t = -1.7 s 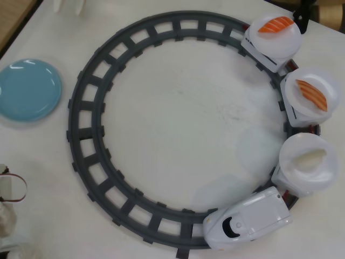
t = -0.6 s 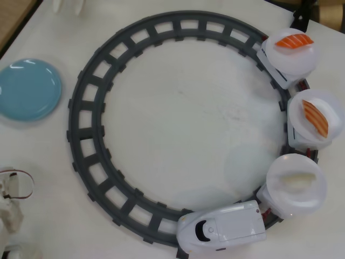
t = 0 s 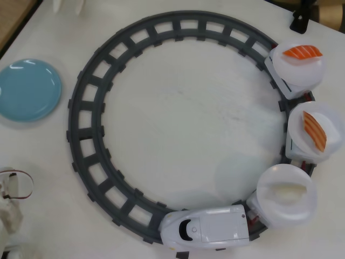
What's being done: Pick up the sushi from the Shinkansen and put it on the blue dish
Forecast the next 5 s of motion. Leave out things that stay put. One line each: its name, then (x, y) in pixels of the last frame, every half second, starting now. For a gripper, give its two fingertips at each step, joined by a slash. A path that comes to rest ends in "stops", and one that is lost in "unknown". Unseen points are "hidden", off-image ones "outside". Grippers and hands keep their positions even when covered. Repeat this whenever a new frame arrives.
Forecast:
orange sushi with lengthwise stripes: (315, 131) (312, 141) (308, 152) (305, 162) (300, 172) (293, 181) (286, 189) (276, 197) (266, 204) (256, 210) (245, 215)
salmon sushi with white stripes: (303, 52) (309, 62) (314, 72) (319, 83) (322, 94) (324, 106) (325, 117) (325, 129) (324, 141) (321, 153) (317, 164)
white sushi: (288, 190) (279, 197) (270, 204) (260, 210) (250, 216) (238, 220) (225, 222) (212, 224) (198, 224) (185, 223) (172, 221)
white toy Shinkansen train: (205, 228) (192, 227) (180, 226) (168, 225) (156, 221) (145, 216) (135, 210) (125, 203) (115, 195) (108, 186) (101, 177)
white round plate: (287, 194) (277, 201) (267, 208) (258, 215) (247, 220) (235, 224) (222, 227) (209, 227) (195, 227) (182, 226) (169, 224)
white round plate: (316, 129) (314, 140) (311, 150) (309, 161) (304, 171) (298, 181) (291, 190) (282, 199) (272, 207) (262, 213) (251, 218)
white round plate: (299, 63) (303, 72) (308, 82) (312, 92) (315, 104) (317, 114) (317, 124) (315, 135) (313, 147) (310, 157) (306, 168)
white robot gripper: outside outside outside (72, 141)/(70, 163) (143, 203)/(135, 221) (162, 242)/(151, 256) outside outside outside outside outside

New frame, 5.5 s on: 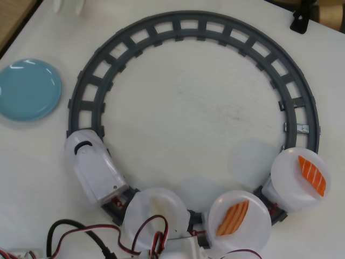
orange sushi with lengthwise stripes: (233, 218) (222, 220) (211, 221) (199, 221) (186, 220) (174, 218) (162, 215) (154, 211) (139, 183) (121, 150) (55, 111)
salmon sushi with white stripes: (312, 175) (306, 186) (299, 195) (290, 204) (279, 213) (268, 220) (256, 226) (246, 229) (234, 232) (220, 235) (206, 236)
white sushi: (159, 216) (148, 210) hidden (127, 195) (119, 188) (111, 178) (104, 169) (99, 162) hidden hidden (84, 132)
white toy Shinkansen train: (95, 167) (91, 158) (87, 147) (85, 136) (83, 124) (82, 113) (82, 103) (83, 96) (86, 88) (89, 79) (93, 71)
white round plate: (156, 220) (146, 214) (135, 209) (123, 202) (114, 193) (106, 184) (99, 174) (94, 166) (89, 156) (85, 146) (82, 135)
white round plate: (239, 222) (229, 226) (216, 227) (203, 228) (189, 227) (176, 225) (165, 222) (155, 219) (144, 213) (132, 207) (123, 200)
white round plate: (300, 178) (294, 187) (287, 195) (278, 202) (268, 210) (257, 216) (245, 220) (237, 223) (225, 225) (212, 227) (199, 228)
white robot gripper: outside (206, 237)/(217, 256) (197, 208)/(210, 235) (190, 207)/(199, 234) (180, 208)/(187, 233) (171, 208)/(176, 230) (160, 208)/(164, 223) (152, 204)/(156, 218) (135, 177)/(139, 191) (116, 144)/(120, 158) (49, 106)/(53, 119)

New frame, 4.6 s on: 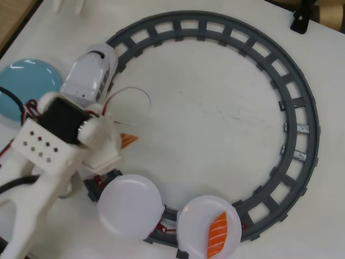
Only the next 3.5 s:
orange sushi with lengthwise stripes: (118, 144) (40, 103) (30, 83) (24, 86) (25, 87) stops
salmon sushi with white stripes: (217, 235) (203, 236) (189, 235) (174, 233) (160, 229) (146, 224) (135, 217) (123, 210)
white sushi: hidden (84, 132) (82, 120) (82, 110) (83, 98) (85, 87) (89, 77) (92, 67)
white toy Shinkansen train: (89, 77) (94, 69) (100, 61) (107, 53) (115, 47) (123, 40) (132, 35) (141, 30)
white round plate: (84, 144) (81, 133) (79, 122) (79, 111) (80, 99) (82, 88) (85, 78) (89, 67)
white round plate: (130, 206) (121, 199) (111, 190) (102, 181) (96, 170) (89, 159) (85, 148) (82, 137)
white round plate: (209, 228) (197, 228) (183, 227) (170, 224) (158, 219) (145, 214) (134, 208) (124, 201)
white robot gripper: (112, 138)/(116, 152) (33, 98)/(38, 111) (25, 78)/(31, 90) (19, 82)/(25, 93) (19, 81)/(27, 95) (19, 81)/(28, 97) outside outside

